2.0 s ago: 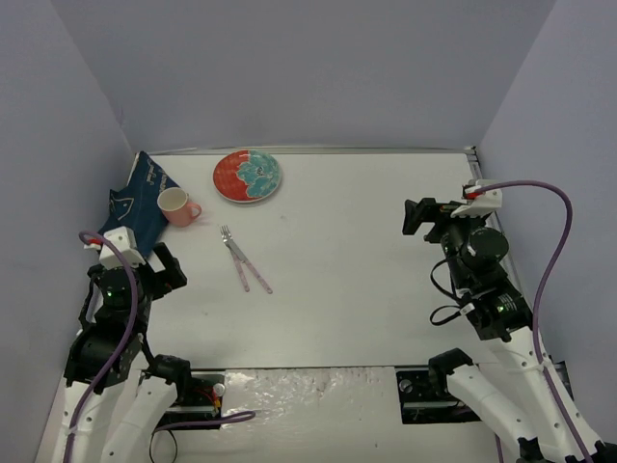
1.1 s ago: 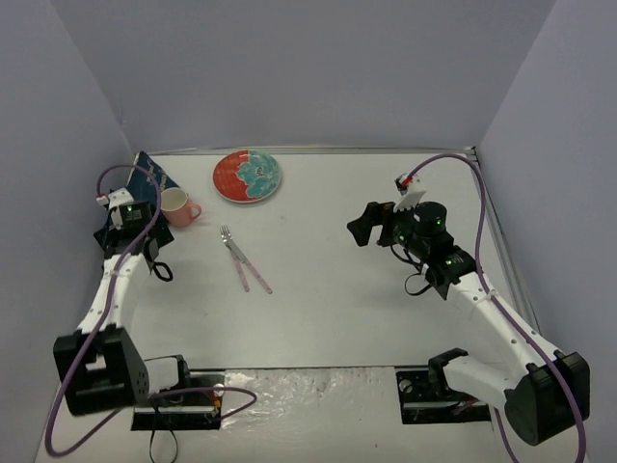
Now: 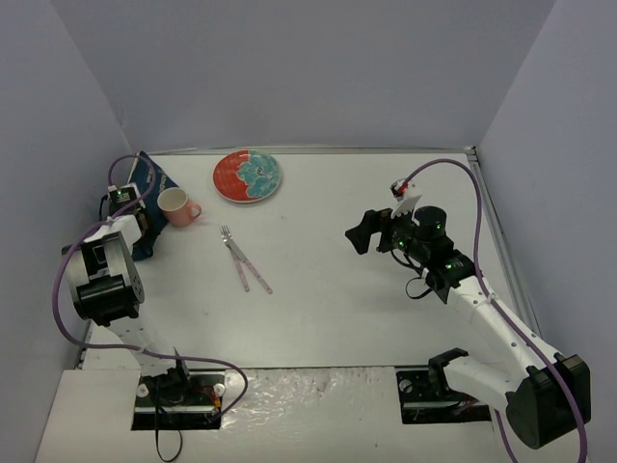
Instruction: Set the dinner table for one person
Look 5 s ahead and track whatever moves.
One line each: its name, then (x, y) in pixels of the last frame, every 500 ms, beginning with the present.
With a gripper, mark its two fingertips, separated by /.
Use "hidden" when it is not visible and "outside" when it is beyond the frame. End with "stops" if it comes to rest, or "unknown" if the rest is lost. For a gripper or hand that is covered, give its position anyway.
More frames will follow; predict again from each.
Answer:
dark blue cloth placemat: (143, 205) (135, 201) (113, 174) (245, 174) (323, 200) (333, 197) (319, 263) (317, 273) (316, 266) (304, 172) (315, 222)
robot's left gripper: (146, 240)/(148, 239) (106, 199)/(108, 198) (90, 102)/(93, 101) (215, 96)/(218, 96) (342, 138)/(344, 138) (310, 147)/(312, 148) (273, 235)/(275, 236) (270, 226)/(272, 227) (277, 209)/(279, 210) (288, 108)/(290, 109) (333, 206)/(345, 221)
robot's right gripper: (347, 232)/(376, 223) (346, 235)/(375, 225) (353, 225)/(384, 216) (363, 219)/(396, 213) (379, 220)/(415, 218) (387, 217)/(425, 218) (365, 231)/(399, 232) (355, 261)/(387, 263) (351, 263)/(381, 266) (382, 205)/(417, 212) (388, 227)/(423, 233)

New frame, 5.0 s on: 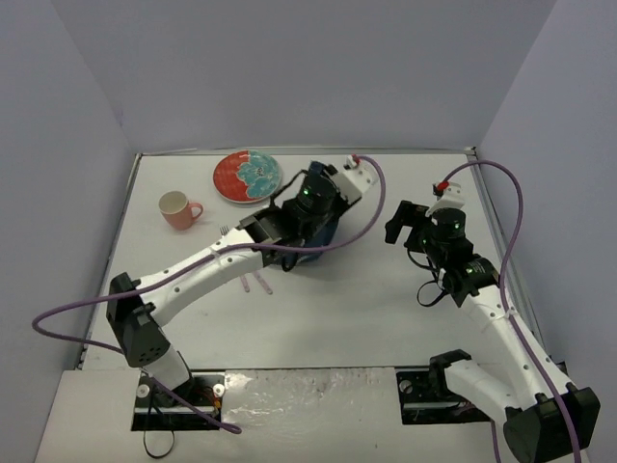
dark blue cloth placemat: (313, 220) (342, 252) (335, 249) (333, 248) (333, 248) (333, 248) (333, 248) (342, 216) (355, 227) (368, 233) (375, 235)
robot's left gripper: (328, 188)/(338, 198) (327, 214)/(358, 243) (247, 224)/(282, 229) (254, 231)/(285, 231) (268, 227)/(295, 228) (272, 227)/(292, 229) (283, 226)/(285, 226) (282, 225)/(283, 225) (291, 221)/(300, 221) (297, 224)/(316, 226) (295, 225)/(313, 227)
robot's right gripper: (388, 224)/(423, 230) (386, 231)/(421, 236) (367, 221)/(401, 223) (371, 213)/(403, 220) (373, 225)/(403, 231) (378, 227)/(400, 232) (388, 228)/(389, 229) (387, 156)/(389, 156) (412, 223)/(417, 225) (402, 242)/(432, 257) (399, 192)/(428, 203)

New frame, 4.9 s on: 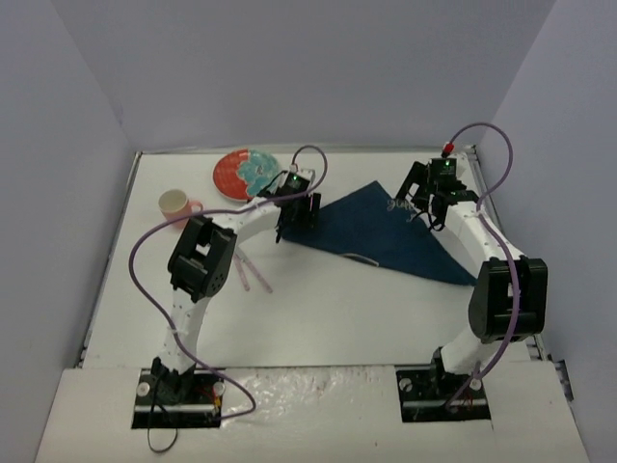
dark blue cloth placemat: (376, 235) (372, 235) (371, 234) (369, 233) (370, 230) (362, 228) (351, 244) (345, 267) (347, 270) (355, 259) (370, 238)
robot's left gripper: (296, 225)/(314, 227) (291, 224)/(309, 226) (288, 223)/(307, 225) (288, 223)/(307, 225) (288, 223)/(306, 224) (287, 219)/(306, 220) (257, 179)/(288, 178) (233, 206)/(266, 206) (212, 216)/(248, 219) (207, 221)/(244, 226) (200, 222)/(237, 225)
robot's right gripper: (403, 196)/(433, 210) (394, 205)/(421, 207) (388, 209)/(409, 207) (391, 209)/(398, 208) (395, 206)/(396, 206) (383, 188)/(384, 188) (352, 241)/(354, 239) (327, 292)/(353, 275) (370, 264)/(402, 270) (379, 240)/(406, 252) (395, 206)/(424, 215)

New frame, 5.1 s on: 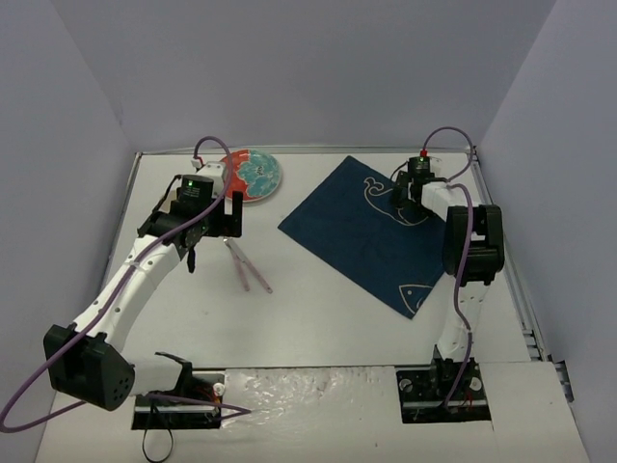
robot's left gripper: (201, 222)/(237, 225) (202, 224)/(238, 227) (202, 224)/(238, 227) (201, 224)/(237, 227) (201, 227)/(237, 228) (215, 220)/(245, 205) (236, 213)/(253, 188) (238, 211)/(248, 187) (244, 202)/(248, 186) (245, 192)/(246, 190) (245, 197)/(246, 194)
robot's right gripper: (398, 206)/(427, 214) (405, 207)/(437, 217) (402, 229)/(433, 239) (402, 223)/(433, 232) (416, 172)/(450, 184) (395, 203)/(423, 211) (380, 208)/(409, 210) (377, 212)/(407, 212) stops

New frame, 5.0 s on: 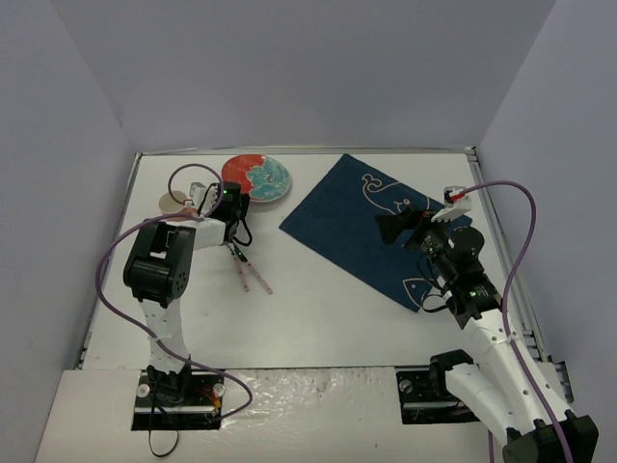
red and teal plate: (256, 178) (278, 176) (347, 183) (384, 212) (379, 210) (373, 212) (370, 219) stops
robot's left gripper: (245, 197)/(246, 194) (256, 192)/(257, 190) (314, 190)/(315, 188) (355, 216)/(356, 214) (349, 214)/(350, 212) (345, 214)/(346, 213) (343, 223)/(344, 222) (338, 228)/(345, 218) (325, 226)/(344, 210) (248, 203)/(279, 193) (147, 215)/(174, 197)
robot's right gripper: (377, 215)/(407, 216) (380, 218)/(410, 218) (381, 219)/(412, 218) (382, 221)/(413, 220) (382, 222)/(414, 221) (382, 222)/(414, 222) (382, 223)/(414, 222) (382, 224)/(414, 224) (383, 224)/(415, 223) (381, 225)/(414, 224) (371, 229)/(402, 228)

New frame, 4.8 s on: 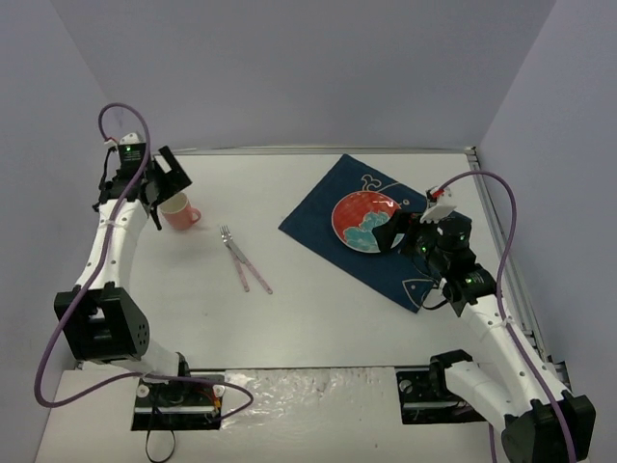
pink mug: (178, 209) (178, 209) (184, 206) (193, 200) (236, 204) (249, 210) (250, 213) (249, 211) (267, 225) (347, 200) (420, 196)
robot's left gripper: (156, 201)/(187, 182) (153, 220)/(171, 210) (159, 212)/(163, 210) (167, 203)/(169, 202) (222, 198)/(224, 198) (232, 207)/(235, 207) (232, 208)/(235, 208) (233, 207)/(235, 207) (223, 201)/(236, 200) (206, 192)/(225, 190) (209, 194)/(228, 191)
robot's right gripper: (374, 229)/(405, 228) (369, 230)/(400, 228) (368, 231)/(398, 228) (339, 234)/(368, 222) (285, 227)/(309, 209) (261, 228)/(276, 214) (258, 225)/(269, 215) (259, 223)/(264, 219) (271, 232)/(274, 229) (337, 218)/(341, 215) (440, 215)/(444, 215)

